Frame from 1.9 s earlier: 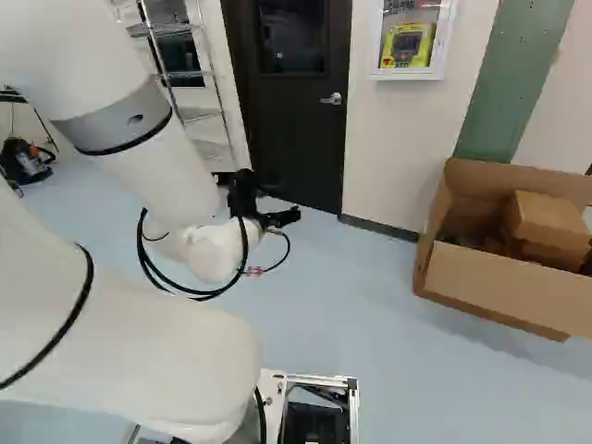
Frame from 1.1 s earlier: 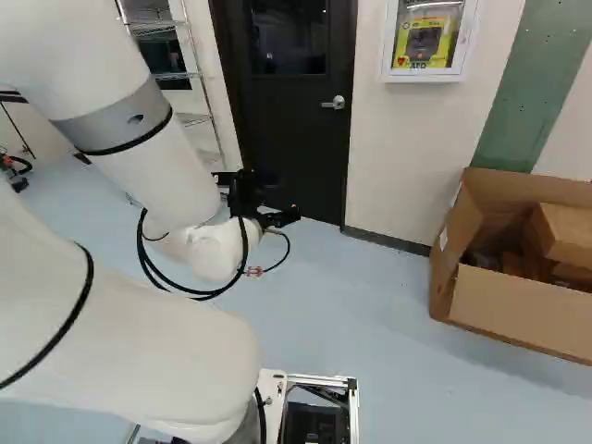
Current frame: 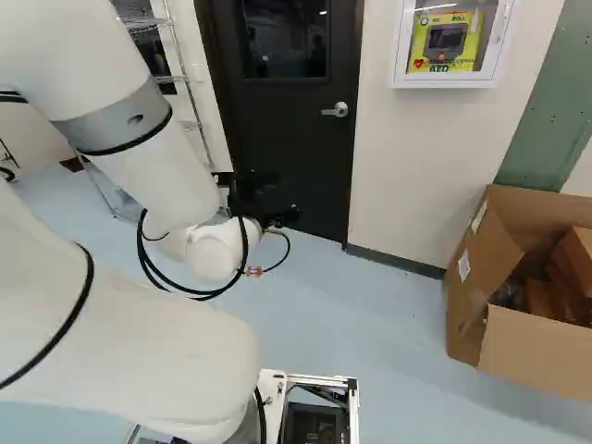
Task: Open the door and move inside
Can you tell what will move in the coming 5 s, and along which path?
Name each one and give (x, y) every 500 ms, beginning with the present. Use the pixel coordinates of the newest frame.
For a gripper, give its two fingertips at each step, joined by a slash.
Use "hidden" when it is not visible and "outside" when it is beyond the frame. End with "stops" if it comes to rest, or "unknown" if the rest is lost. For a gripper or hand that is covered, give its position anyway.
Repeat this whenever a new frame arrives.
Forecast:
black door with window and lever handle: (288, 112) (285, 115) (281, 119) (277, 122) (274, 125) (272, 129) (273, 131) (265, 134) (248, 137) (236, 140) (233, 142)

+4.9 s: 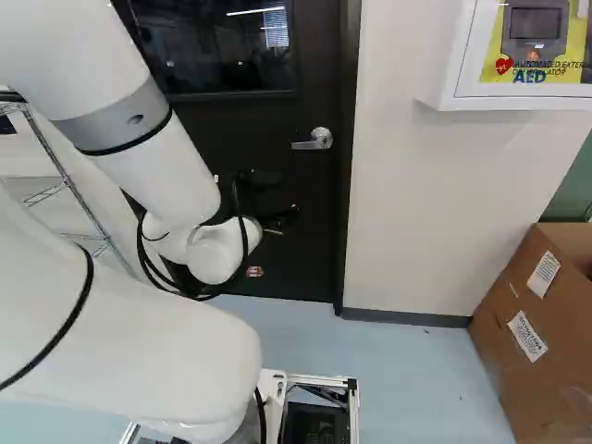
black two-finger gripper: (240, 203)/(296, 208) (240, 195)/(296, 201) (240, 182)/(296, 187) (240, 170)/(296, 174) (240, 158)/(296, 161) (243, 149)/(297, 151) (245, 139)/(298, 142) (247, 130)/(299, 132) (250, 137)/(300, 140) (253, 145)/(300, 148) (255, 154)/(301, 157)

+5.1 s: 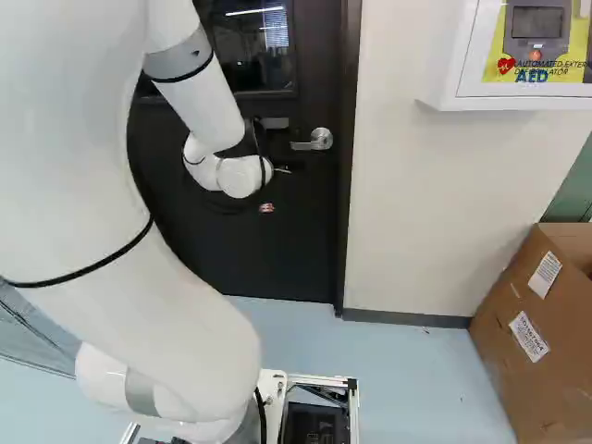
black two-finger gripper: (255, 155)/(301, 158) (255, 156)/(301, 159) (250, 151)/(298, 154) (249, 143)/(300, 147) (256, 132)/(306, 136) (261, 131)/(310, 135) (265, 138)/(313, 141) (268, 149)/(313, 152) (269, 158)/(313, 161) (271, 160)/(314, 163) (276, 157)/(316, 160)

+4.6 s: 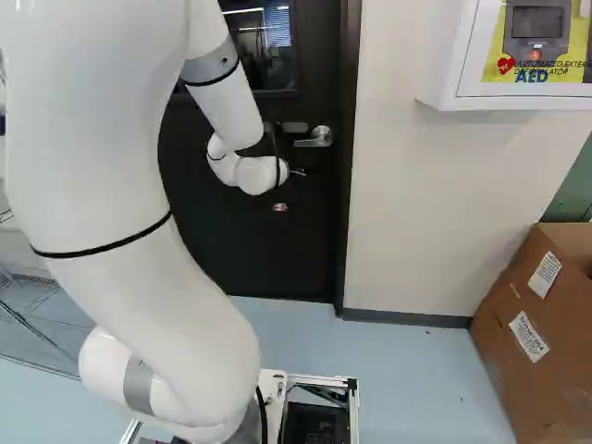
black door with window and lever handle: (233, 142) (233, 140) (232, 139) (232, 138) (231, 137) (230, 136) (230, 135) (229, 134) (226, 132) stops
black two-finger gripper: (272, 160)/(314, 163) (277, 156)/(316, 159) (281, 152)/(318, 156) (281, 149)/(316, 154) (280, 147)/(314, 153) (276, 145)/(310, 151) (266, 145)/(299, 148) (260, 144)/(292, 145) (259, 143)/(290, 144) (256, 144)/(288, 145) (252, 145)/(287, 146)

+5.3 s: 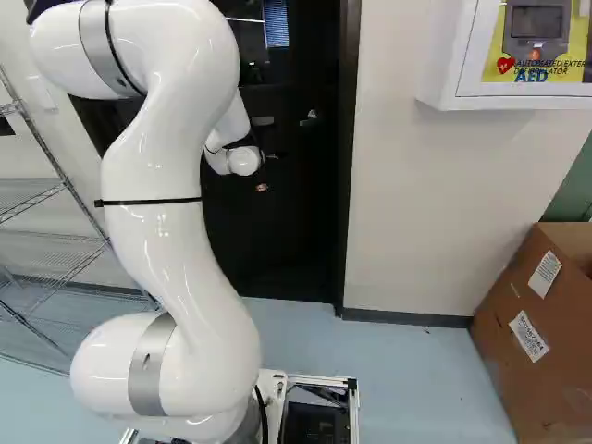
black two-finger gripper: (250, 146)/(286, 148) (245, 149)/(283, 151) (243, 153)/(284, 154) (245, 157)/(288, 158) (249, 163)/(295, 164) (253, 169)/(301, 171) (254, 173)/(303, 174) stops

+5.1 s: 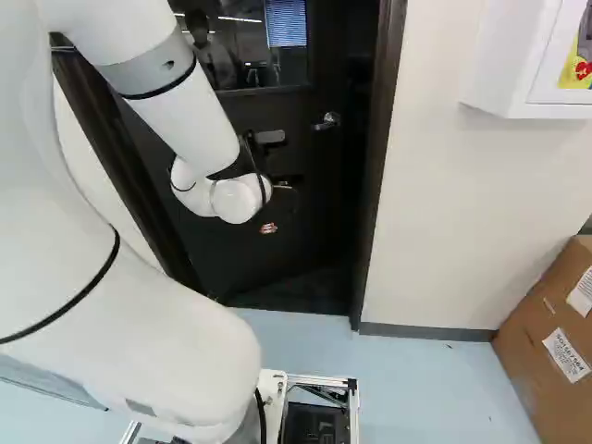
black door with window and lever handle: (231, 136) (235, 140) (219, 148) (214, 152) (208, 156) (207, 156) (207, 156) (207, 156) (205, 156) (197, 153) (188, 150)
black two-finger gripper: (253, 175)/(302, 174) (253, 175)/(302, 174) (253, 175)/(302, 174) (252, 175)/(302, 174) (252, 175)/(302, 174) (250, 173)/(300, 172) (249, 171)/(297, 170) (244, 165)/(290, 164) (238, 160)/(282, 159) (231, 156)/(272, 154) (225, 154)/(264, 152)

